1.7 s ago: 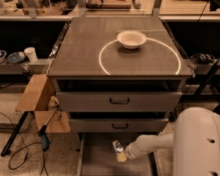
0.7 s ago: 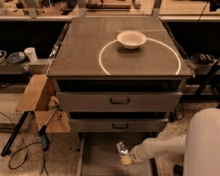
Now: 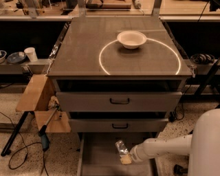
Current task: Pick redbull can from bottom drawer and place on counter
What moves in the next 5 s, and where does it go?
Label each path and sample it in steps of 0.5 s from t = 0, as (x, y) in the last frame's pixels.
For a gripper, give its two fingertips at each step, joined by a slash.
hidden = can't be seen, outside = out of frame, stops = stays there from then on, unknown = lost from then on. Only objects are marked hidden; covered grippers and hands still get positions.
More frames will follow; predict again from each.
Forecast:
silver Red Bull can: (122, 149) (122, 147) (121, 145) (121, 141) (121, 133) (123, 128) (124, 128) (126, 125) (127, 122) (131, 130) (132, 132)
robot gripper: (121, 159)/(128, 153) (120, 158)/(128, 152) (120, 157)/(127, 150) (119, 152)/(127, 145) (120, 144)/(128, 138) (121, 140)/(129, 133) (123, 140)/(131, 132) (125, 137)/(133, 129) (126, 134)/(135, 126) (131, 142)/(140, 134) (132, 145)/(140, 136)

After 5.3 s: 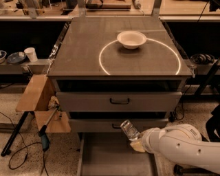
silver Red Bull can: (131, 131) (126, 119) (124, 112) (123, 109) (121, 110) (121, 105) (125, 102) (131, 100) (133, 100) (130, 97) (128, 92)
robot gripper: (131, 144)/(139, 135) (126, 132)/(135, 123) (125, 125)/(133, 116) (124, 122)/(132, 112) (122, 123)/(130, 113) (121, 118)/(130, 108) (125, 115)/(134, 105) (132, 114)/(140, 103) (133, 114)/(141, 103) (131, 111)/(139, 100) (129, 106)/(137, 95)

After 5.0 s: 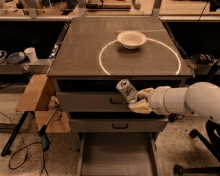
silver Red Bull can: (128, 92) (126, 90) (125, 85) (126, 80) (127, 75) (129, 70) (128, 63) (125, 58) (124, 56) (123, 54) (123, 53)
robot gripper: (129, 106)/(137, 95) (127, 104)/(135, 92) (127, 99)/(135, 87) (127, 94)/(135, 82) (128, 89)/(136, 77) (130, 84)/(139, 72) (129, 78)/(138, 65) (127, 72)/(135, 59) (126, 69)/(134, 56) (125, 66)/(133, 53) (124, 64)/(133, 52)

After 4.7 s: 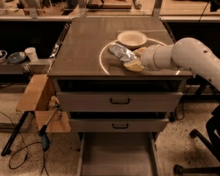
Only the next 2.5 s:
silver Red Bull can: (122, 54) (123, 53) (124, 53) (125, 53) (127, 53) (129, 53)
robot gripper: (124, 65)/(133, 53) (125, 64)/(133, 52) (125, 63)/(134, 51) (125, 64)/(135, 49) (124, 65)/(140, 44) (124, 65)/(143, 40)

